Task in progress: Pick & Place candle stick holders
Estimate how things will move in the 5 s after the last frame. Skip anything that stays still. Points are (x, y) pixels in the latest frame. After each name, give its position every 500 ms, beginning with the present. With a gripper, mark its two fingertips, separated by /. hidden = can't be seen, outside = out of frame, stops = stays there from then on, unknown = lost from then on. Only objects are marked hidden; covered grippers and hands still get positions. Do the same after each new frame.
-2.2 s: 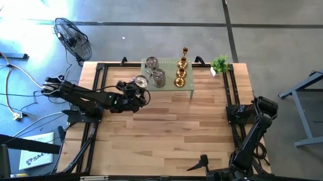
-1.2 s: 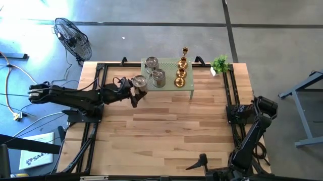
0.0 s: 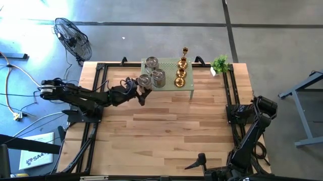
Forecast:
steel mug with handle: (145, 83) (144, 81) (147, 80) (149, 81) (148, 81) (151, 81) (151, 80) (151, 79) stops
robot's left gripper: (145, 81)/(152, 90) (144, 79)/(151, 87) (147, 79)/(154, 87) (150, 78)/(157, 87) (150, 76)/(157, 85) (152, 74)/(159, 84) (151, 72)/(159, 82) (152, 69)/(159, 80) (152, 68)/(160, 80) (151, 67)/(159, 78) (149, 64)/(158, 76)

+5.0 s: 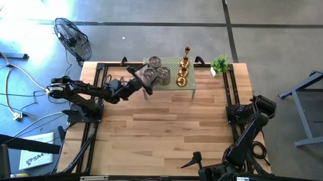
robot's left gripper: (149, 64)/(158, 76) (130, 65)/(143, 77) (120, 70)/(133, 79) (117, 71)/(131, 80) (120, 74)/(131, 83) (135, 87)/(143, 102) (142, 92)/(142, 107) (142, 99)/(137, 114) (141, 94)/(139, 109) (140, 97)/(138, 107) (132, 100)/(132, 100)
robot's right gripper: outside/(181, 169) outside/(181, 167) outside/(179, 166) (178, 180)/(175, 162) (173, 169)/(172, 151) outside/(171, 167) (166, 165)/(165, 146) (164, 156)/(164, 137) (164, 156)/(164, 136) (166, 150)/(167, 135) (174, 139)/(174, 138)

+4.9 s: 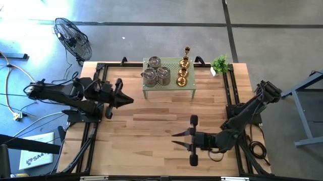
robot's left gripper: (135, 100)/(134, 102) (121, 90)/(121, 90) (96, 73)/(96, 73) (89, 74)/(89, 74) (105, 86)/(105, 86) (117, 96)/(117, 96) (125, 110)/(125, 110) (125, 115)/(125, 115) (126, 112)/(126, 112) stops
robot's right gripper: (171, 142)/(171, 137) (200, 111)/(200, 111) (232, 74)/(232, 74) (239, 71)/(239, 71) (230, 88)/(230, 88) (220, 111)/(220, 111) (212, 114)/(212, 114) (207, 110)/(207, 110) (205, 112)/(205, 112) stops

